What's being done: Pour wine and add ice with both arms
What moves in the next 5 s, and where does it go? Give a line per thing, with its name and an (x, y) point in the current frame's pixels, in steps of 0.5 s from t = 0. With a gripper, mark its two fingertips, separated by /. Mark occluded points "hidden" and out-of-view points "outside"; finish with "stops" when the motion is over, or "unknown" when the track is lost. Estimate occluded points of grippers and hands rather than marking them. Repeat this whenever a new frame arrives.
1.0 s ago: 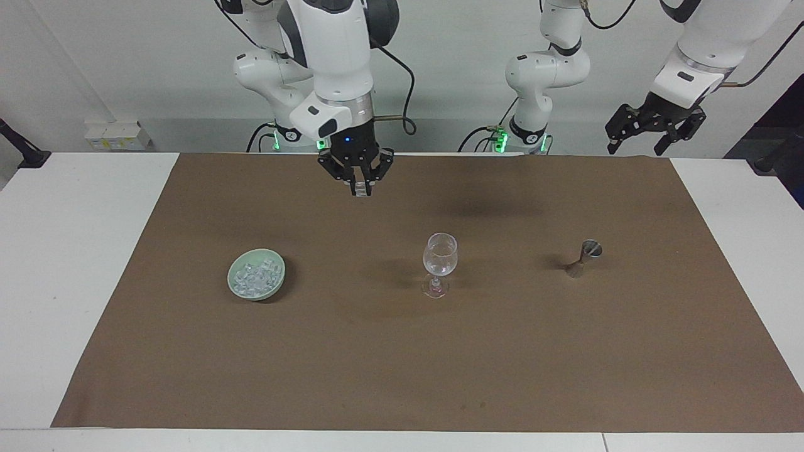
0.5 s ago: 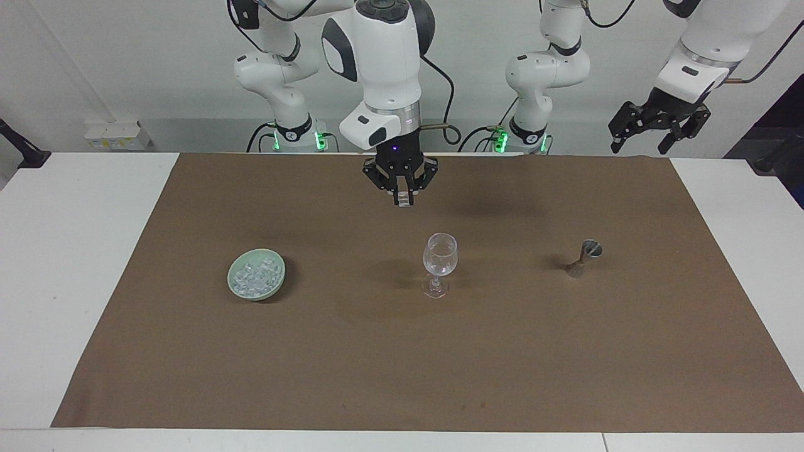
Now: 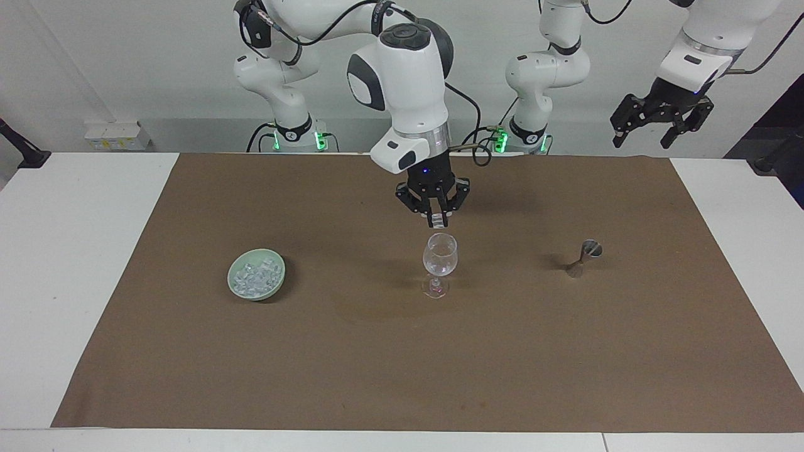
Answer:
clear ice cube: (437, 220) (441, 229) (444, 237) (443, 237) (441, 252) (440, 262) stops
robot's right gripper: (433, 226)/(444, 225) (436, 240)/(448, 240) (440, 242)/(451, 242) (438, 241)/(449, 241) (431, 239)/(454, 239) (420, 226)/(460, 226) (369, 207)/(414, 209) (301, 197)/(345, 200) (248, 208)/(292, 209) (234, 190)/(279, 191) (228, 190)/(272, 191)

